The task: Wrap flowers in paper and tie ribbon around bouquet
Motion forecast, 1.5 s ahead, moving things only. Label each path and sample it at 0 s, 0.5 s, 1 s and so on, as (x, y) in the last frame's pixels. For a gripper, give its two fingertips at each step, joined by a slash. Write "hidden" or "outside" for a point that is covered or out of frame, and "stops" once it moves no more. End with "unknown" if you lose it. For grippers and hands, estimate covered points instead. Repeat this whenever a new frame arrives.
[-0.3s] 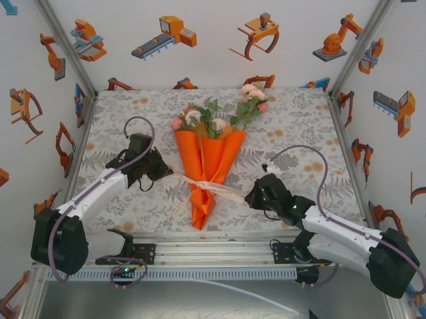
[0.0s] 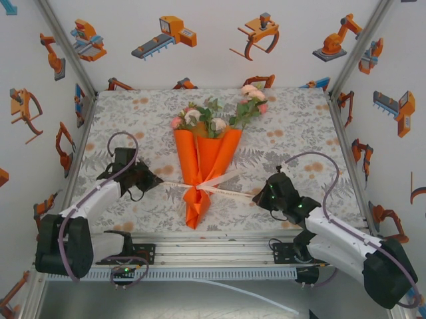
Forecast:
robot's left gripper: (152, 174)/(152, 174) (152, 181)/(152, 181) (148, 165)/(160, 157) (111, 163)/(134, 157)
robot's right gripper: (259, 190)/(259, 190) (268, 192)/(268, 192) (266, 175)/(280, 182) (295, 156)/(316, 163)

